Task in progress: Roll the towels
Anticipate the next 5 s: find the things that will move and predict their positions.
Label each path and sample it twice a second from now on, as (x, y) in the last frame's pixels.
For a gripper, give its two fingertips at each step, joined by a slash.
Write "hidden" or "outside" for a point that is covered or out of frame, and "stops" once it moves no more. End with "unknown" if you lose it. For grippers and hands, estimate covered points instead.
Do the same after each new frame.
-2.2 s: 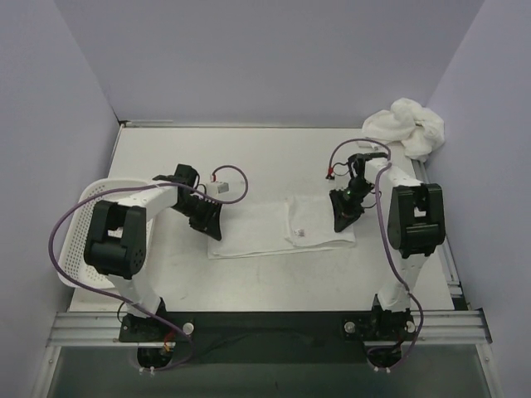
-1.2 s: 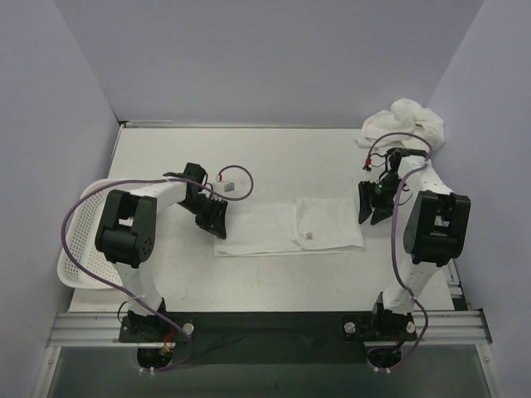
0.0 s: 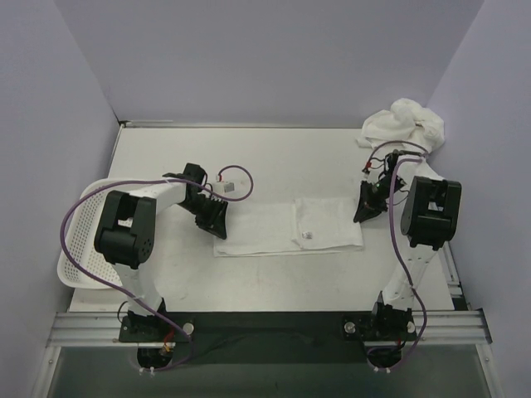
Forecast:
folded white towel: (288, 228) (284, 228) (282, 228) (286, 231) (287, 237) (297, 229) (299, 231) (294, 223) (290, 214) (286, 205) (286, 205)
robot's left gripper: (221, 236)/(226, 237) (221, 236)/(227, 238) (222, 237)/(228, 239) (231, 228)/(236, 231) (247, 211)/(251, 213) (241, 201)/(249, 206) (251, 211)/(256, 212) (240, 174)/(247, 175) (262, 215)/(265, 216) (263, 230)/(266, 230) (258, 215)/(265, 228)
robot's right gripper: (355, 223)/(355, 223) (338, 218)/(338, 218) (326, 216)/(326, 216) (351, 229)/(351, 229) (341, 258)/(348, 258) (355, 226)/(360, 226) (340, 247)/(340, 247) (307, 247)/(309, 247) (305, 226)/(306, 226) (302, 241)/(302, 241) (299, 221)/(301, 222)

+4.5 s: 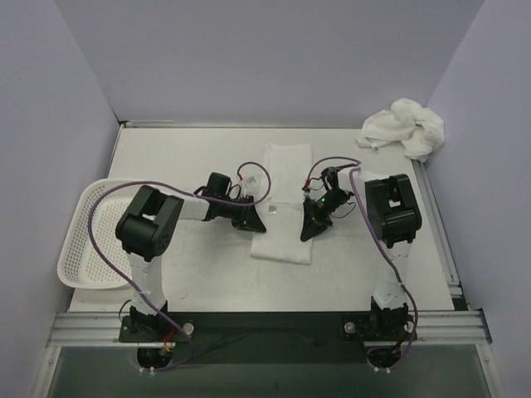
folded white towel: (285, 205) (286, 205) (286, 206) (286, 211) (283, 223) (282, 217) (279, 216) (278, 215) stops
robot's left gripper: (262, 230)/(266, 230) (259, 217)/(265, 231) (265, 247)/(260, 265) (266, 258)/(265, 261) (275, 263)/(275, 263) (273, 241)/(273, 241) (267, 234)/(267, 235) (266, 236)/(267, 236) (263, 231)/(265, 235) (236, 220)/(240, 228) (261, 224)/(259, 246)
robot's right gripper: (302, 241)/(302, 241) (298, 218)/(301, 218) (291, 216)/(292, 216) (287, 227)/(289, 227) (286, 249)/(287, 249) (286, 219)/(288, 219) (286, 231)/(288, 231) (302, 213)/(306, 214) (291, 244)/(293, 244) (294, 248)/(295, 249) (292, 249)/(294, 250)

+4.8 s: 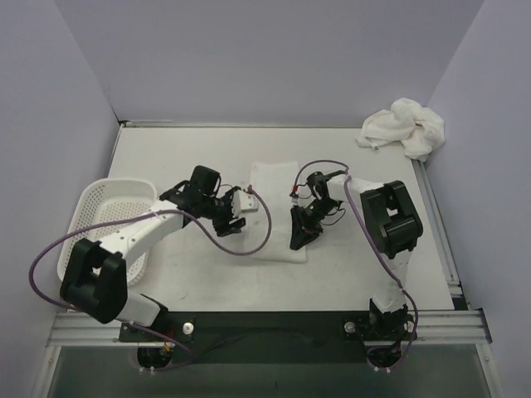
folded white towel: (275, 213) (275, 213) (275, 213) (275, 213) (276, 211) (275, 214) (273, 214) (272, 215) (271, 218) (272, 221) (274, 225)
robot's left gripper: (239, 212)/(241, 232) (263, 232)/(260, 251) (249, 227)/(247, 247) (267, 241)/(260, 261) (263, 243)/(261, 252) (261, 251)/(261, 253) (263, 252)/(264, 253) (263, 252)/(263, 253) (259, 253)/(260, 253) (252, 252)/(254, 252) (237, 239)/(240, 240)
robot's right gripper: (292, 249)/(294, 250) (292, 249)/(295, 250) (292, 249)/(295, 249) (292, 249)/(294, 249) (291, 247)/(293, 248) (311, 225)/(315, 226) (320, 247)/(326, 239) (292, 260)/(293, 246) (286, 254)/(287, 251) (283, 257)/(284, 255) (289, 266)/(290, 265)

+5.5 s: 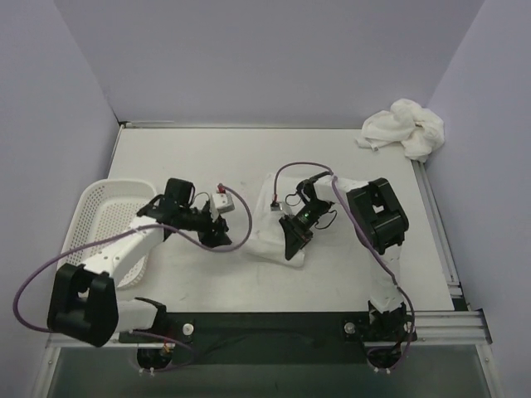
folded white towel: (280, 221) (280, 220) (280, 218) (252, 222) (250, 221) (250, 220) (250, 220) (249, 220) (251, 232) (254, 235) (254, 235)
robot's left gripper: (229, 229)/(232, 242) (262, 235)/(258, 255) (262, 246)/(260, 252) (247, 256)/(245, 262) (241, 253)/(241, 257) (241, 250)/(241, 252) (239, 251)/(239, 252) (237, 250)/(238, 251) (213, 204)/(218, 211) (212, 210)/(218, 230) (244, 244)/(240, 265)
robot's right gripper: (288, 259)/(288, 259) (286, 257)/(287, 257) (286, 254)/(286, 254) (271, 253)/(273, 253) (297, 241)/(301, 239) (288, 249)/(292, 239) (266, 260)/(266, 240) (265, 253)/(265, 250) (265, 266)/(265, 263) (265, 264)/(266, 263) (265, 261)/(267, 262)

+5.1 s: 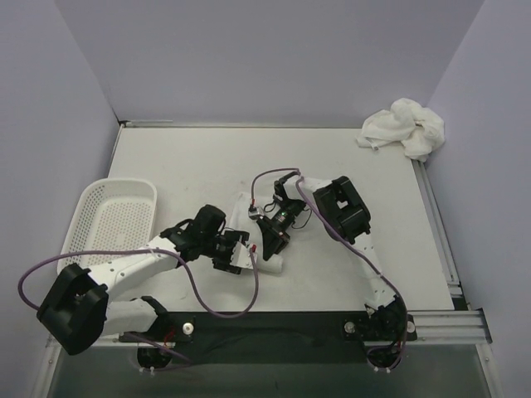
robot's left gripper: (245, 244)/(240, 265) (243, 253)/(242, 257) (243, 248)/(243, 251) (244, 247)/(244, 248) (243, 248)/(243, 248) (240, 247)/(241, 248) (222, 222)/(224, 228) (199, 210)/(205, 222) (234, 238)/(232, 261) (249, 238)/(243, 261) (245, 247)/(245, 248)
robot's right gripper: (265, 261)/(267, 262) (268, 255)/(270, 256) (298, 218)/(303, 218) (305, 242)/(307, 237) (277, 256)/(279, 238) (269, 248)/(269, 246) (272, 256)/(272, 255) (268, 263)/(269, 262) (268, 254)/(268, 255) (267, 252)/(267, 252) (269, 246)/(272, 248)

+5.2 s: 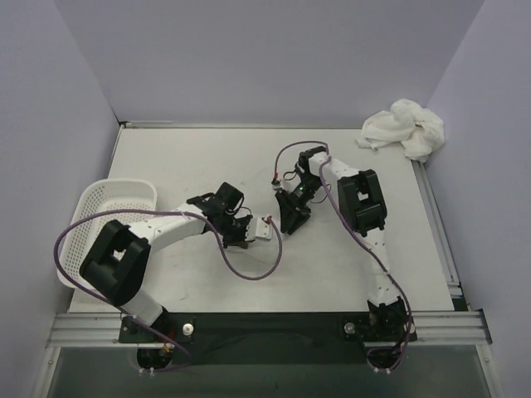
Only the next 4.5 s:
folded white towel: (256, 238) (253, 229) (254, 231) (254, 232) (253, 236) (257, 240) (255, 244) (253, 248) (251, 252) (248, 257)
robot's left gripper: (247, 245)/(247, 245) (253, 231)/(253, 231) (255, 231)/(255, 231) (255, 234)/(255, 234) (240, 225)/(241, 227) (184, 183)/(191, 191) (226, 241)/(223, 268) (248, 240)/(242, 265) (257, 238)/(252, 260) (253, 250)/(247, 264)
robot's right gripper: (283, 232)/(287, 233) (299, 212)/(305, 210) (270, 237)/(277, 219) (265, 244)/(266, 228) (266, 239)/(266, 238) (267, 243)/(268, 242) (261, 247)/(261, 248) (259, 249)/(260, 249) (261, 252)/(261, 252) (276, 234)/(284, 235)

